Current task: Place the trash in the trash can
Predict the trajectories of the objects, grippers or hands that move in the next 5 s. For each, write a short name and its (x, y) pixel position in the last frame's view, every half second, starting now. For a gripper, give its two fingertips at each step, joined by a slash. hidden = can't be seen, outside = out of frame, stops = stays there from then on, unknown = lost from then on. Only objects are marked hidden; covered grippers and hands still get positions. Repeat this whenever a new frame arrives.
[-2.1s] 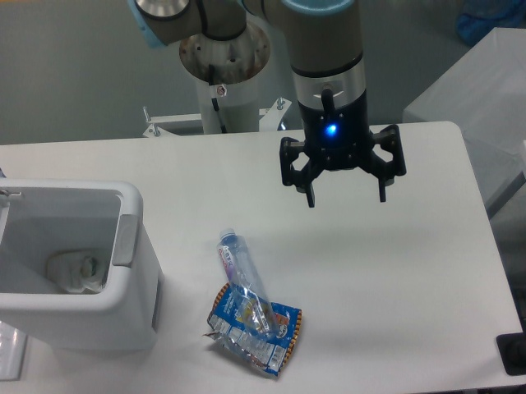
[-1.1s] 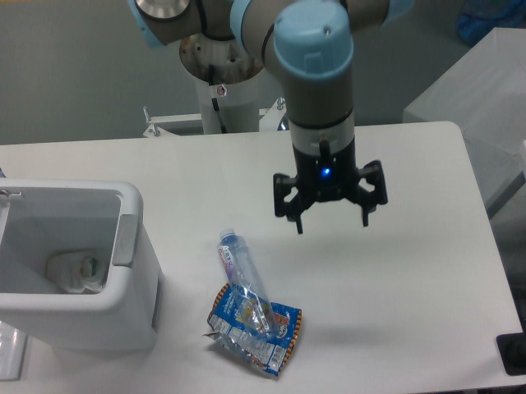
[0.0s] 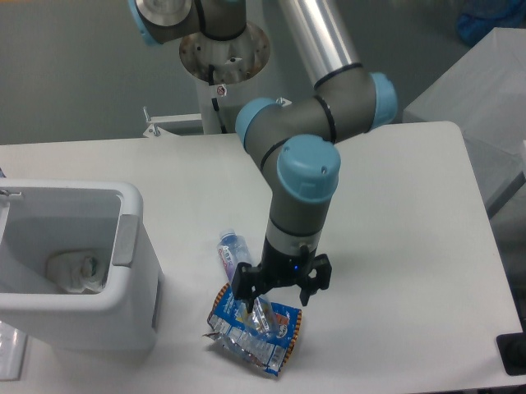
clear plastic bottle: (247, 286) (247, 286) (247, 286) (247, 286) (250, 286) (254, 286) (254, 286) (262, 284) (293, 277) (314, 278) (312, 267)
gripper: (305, 302)/(255, 308) (294, 316)/(247, 323) (292, 323)/(246, 331) (289, 329)/(245, 337) (283, 331)/(247, 337) (282, 331)/(251, 336) (283, 330)/(251, 336) (290, 333)/(257, 337) (336, 319)/(295, 327) (368, 322)/(320, 335) (363, 297)/(309, 310)

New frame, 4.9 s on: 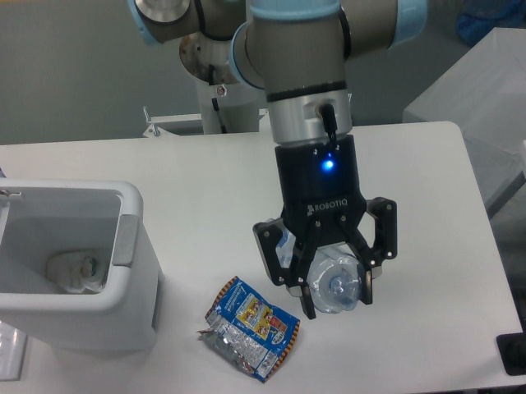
clear plastic bottle: (318, 268) (259, 258) (151, 236) (52, 238) (28, 253) (47, 262) stops
gripper: (363, 298)/(310, 311) (310, 305)/(252, 311) (194, 275)/(129, 275) (60, 285)/outside (31, 295)/outside (54, 289)/outside (238, 275)/(170, 279) (307, 279)/(259, 294) (319, 299)/(276, 309) (319, 312)/(276, 319) (311, 329)/(275, 334)

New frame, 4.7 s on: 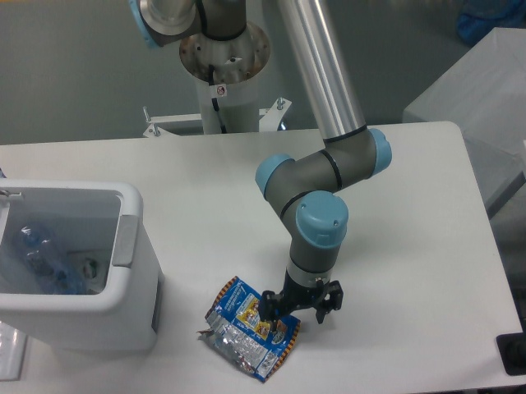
blue snack wrapper: (251, 329) (250, 329) (256, 332) (268, 337) (275, 338) (255, 320) (144, 263) (77, 224) (54, 217) hidden hidden
gripper: (319, 321)/(276, 327) (303, 330)/(276, 333) (294, 329)/(274, 332) (289, 328)/(279, 330) (303, 318)/(293, 320) (296, 288)/(285, 289) (210, 208)/(195, 206) (86, 198)/(72, 194) (48, 199)/(36, 194) (28, 229)/(19, 224) (27, 247)/(16, 240)

